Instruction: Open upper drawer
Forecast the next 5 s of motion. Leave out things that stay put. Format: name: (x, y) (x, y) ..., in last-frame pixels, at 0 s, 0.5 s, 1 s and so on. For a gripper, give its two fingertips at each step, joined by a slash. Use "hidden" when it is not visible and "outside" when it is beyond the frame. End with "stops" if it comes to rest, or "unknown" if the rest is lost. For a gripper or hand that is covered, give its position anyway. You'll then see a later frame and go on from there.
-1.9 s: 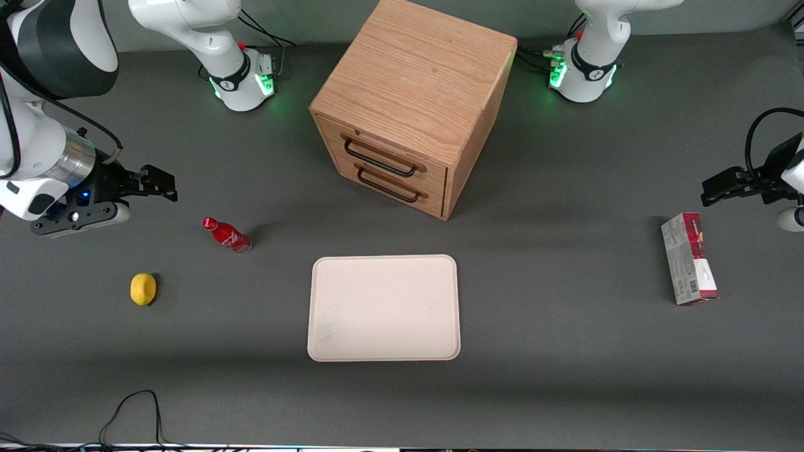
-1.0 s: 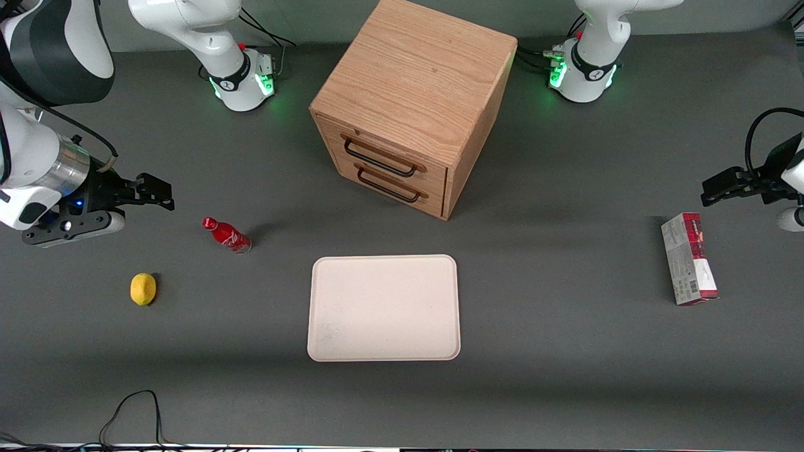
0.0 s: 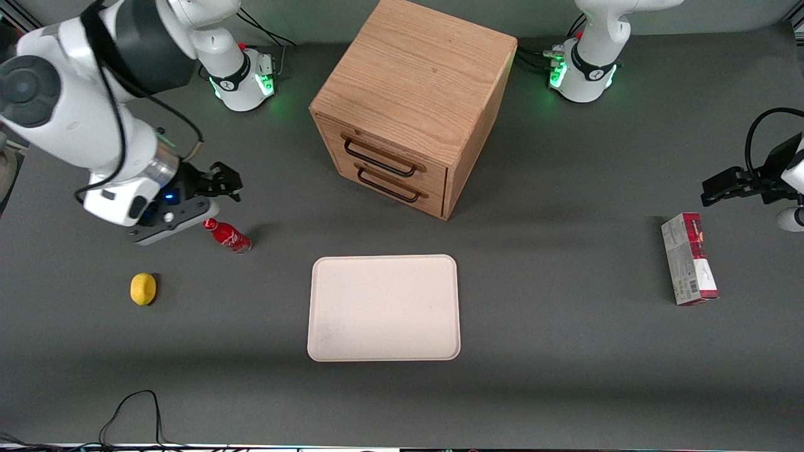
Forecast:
gripper: (192, 217)/(236, 198) (239, 216)/(281, 192) (278, 211)/(316, 184) (309, 214)/(343, 187) (337, 213)/(369, 184) (353, 211)/(382, 181) (355, 201)/(377, 168) (355, 198)/(375, 163) stops

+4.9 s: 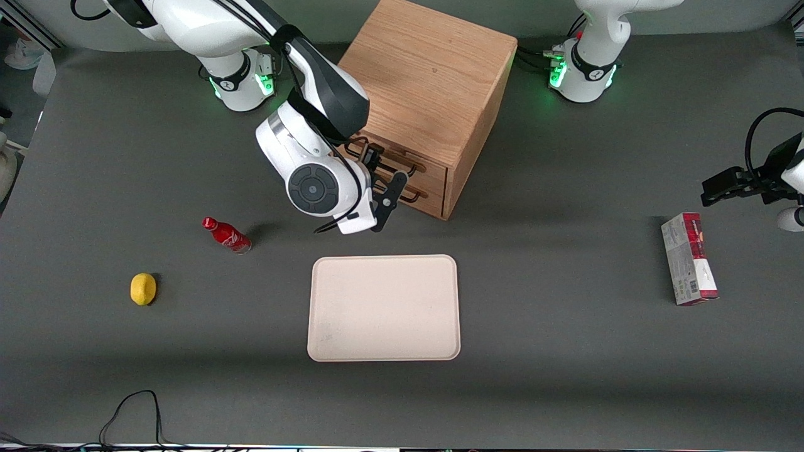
wooden drawer with black handle: (406, 112) (403, 117) (401, 122) (396, 132) (388, 144) (385, 151) (381, 159) (376, 169) (371, 179) (366, 188) (362, 195)
gripper: (360, 195)/(377, 160) (361, 198)/(376, 163) (365, 209)/(380, 174) (356, 218)/(373, 183) (345, 227)/(363, 193) (340, 233)/(359, 200) (339, 241)/(358, 208) (335, 255)/(356, 221) (325, 270)/(347, 237) (314, 278)/(337, 246) (309, 287)/(332, 254)

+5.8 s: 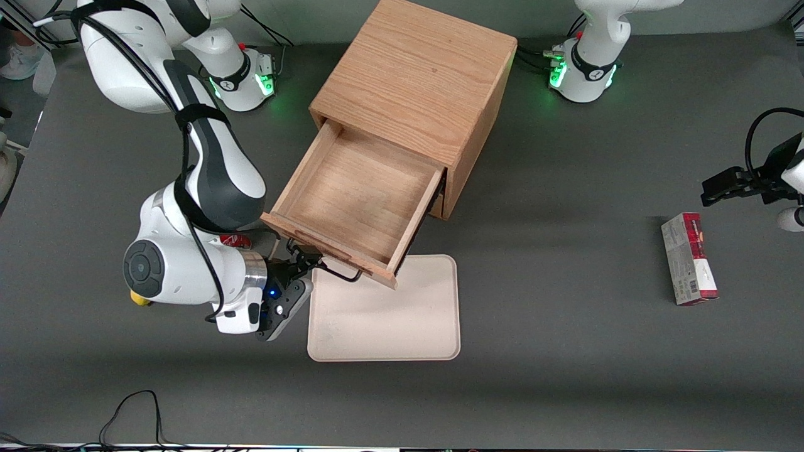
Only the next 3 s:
gripper: (298, 299)/(323, 266) (286, 307)/(313, 273) (241, 288)/(272, 256) (193, 221)/(233, 197) (164, 192)/(207, 180) (143, 198)/(187, 189) (109, 197)/(152, 192)

